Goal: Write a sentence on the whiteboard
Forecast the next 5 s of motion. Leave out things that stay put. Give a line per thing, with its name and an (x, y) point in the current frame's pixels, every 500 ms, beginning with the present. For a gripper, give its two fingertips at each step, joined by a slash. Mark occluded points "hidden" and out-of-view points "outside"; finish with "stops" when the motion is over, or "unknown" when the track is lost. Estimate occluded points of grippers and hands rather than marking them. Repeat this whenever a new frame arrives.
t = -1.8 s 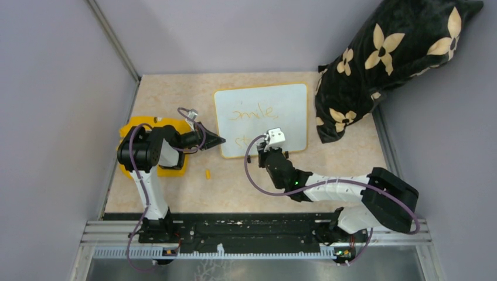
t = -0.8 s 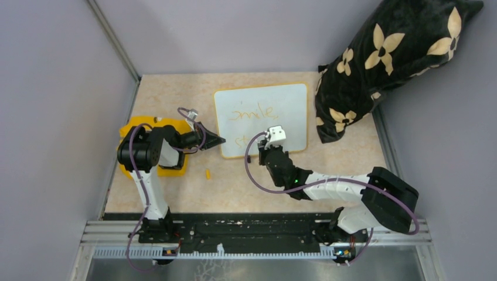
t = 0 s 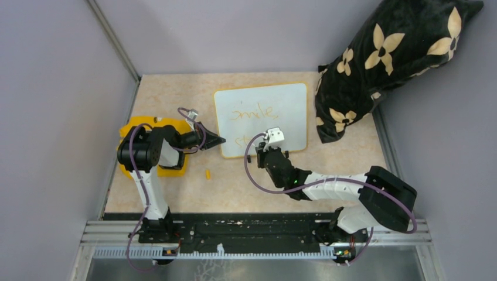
white marker pen: (261, 148) (263, 149) (263, 144) (265, 145) (267, 146) (269, 143) (267, 143) (270, 146) (273, 141) stops
robot's right gripper: (258, 146)/(260, 146) (261, 147)/(263, 147) (261, 142)/(262, 142) (261, 142)/(263, 142) (264, 144)/(266, 144) (265, 142)/(267, 141) (263, 140)/(265, 140) (266, 144)/(268, 144) (270, 141)/(271, 141) (271, 135)/(273, 135) (270, 139)/(272, 139)

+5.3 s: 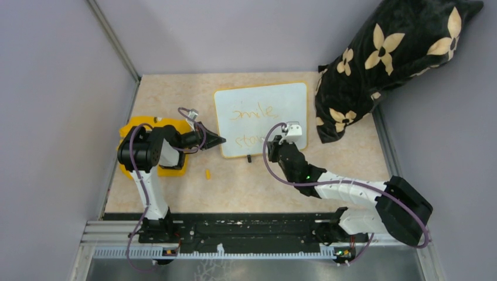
white marker pen: (272, 144) (269, 152) (272, 149) (288, 144) (284, 151) (274, 145) (279, 141) (280, 143) (280, 144) (276, 139) (275, 138)
robot's right gripper: (269, 141)/(271, 141) (264, 153)/(266, 153) (269, 146)/(270, 146) (288, 141)/(289, 141) (281, 147)/(283, 147) (272, 141)/(274, 141) (276, 138)/(278, 138) (278, 139)/(280, 138) (277, 142)/(278, 142) (273, 136)/(275, 135) (273, 134)/(274, 134)

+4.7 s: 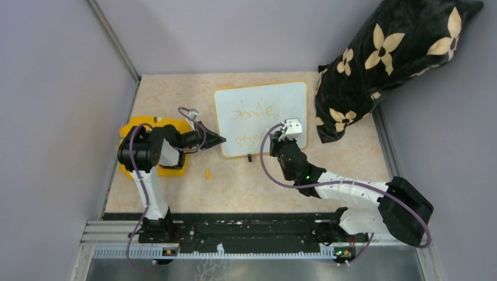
white marker pen: (275, 137) (274, 138) (276, 142) (279, 146) (279, 141) (277, 140) (275, 140) (275, 141) (281, 141) stops
robot's right gripper: (272, 133)/(274, 133) (273, 134)/(275, 134) (275, 141)/(277, 141) (278, 145)/(280, 145) (277, 138)/(279, 138) (278, 138)/(279, 138) (275, 138)/(277, 137) (273, 139)/(275, 139) (281, 140)/(283, 140) stops

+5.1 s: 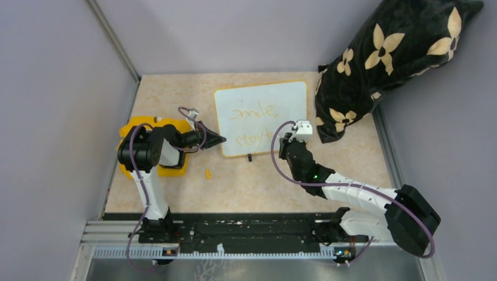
robot's right gripper: (282, 138)/(284, 138) (282, 141)/(284, 141) (284, 141)/(286, 141) (286, 140)/(287, 140) (286, 137)/(288, 137) (287, 142)/(288, 142) (286, 142)/(288, 142) (285, 138)/(287, 139) (288, 137)/(290, 137) (290, 137)/(292, 137) (292, 141)/(294, 142)

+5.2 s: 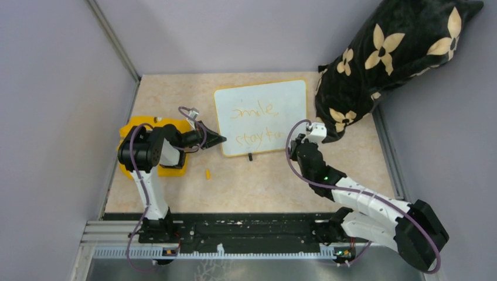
white marker pen: (294, 142) (299, 133) (301, 129) (301, 130) (302, 137) stops
robot's right gripper: (294, 141)/(295, 141) (301, 126)/(303, 126) (301, 125)/(302, 125) (300, 126)/(302, 127) (301, 136)/(303, 136) (301, 142)/(303, 142) (299, 135)/(301, 135) (297, 134)/(298, 135) (297, 138)/(298, 139) (301, 139)/(303, 140) (301, 135)/(302, 136)

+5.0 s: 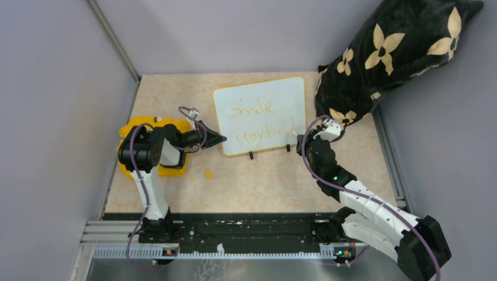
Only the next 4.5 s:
white marker pen: (302, 138) (289, 139) (287, 134) (288, 132) (288, 132) (285, 133) (284, 131) (283, 132) (287, 130) (300, 139)
robot's right gripper: (300, 135)/(301, 136) (287, 138)/(289, 138) (284, 131)/(286, 132) (288, 129)/(289, 129) (285, 131)/(286, 131) (283, 132)/(285, 132) (281, 130)/(283, 130) (282, 130)/(283, 130) (285, 129)/(286, 129) (301, 132)/(303, 132)

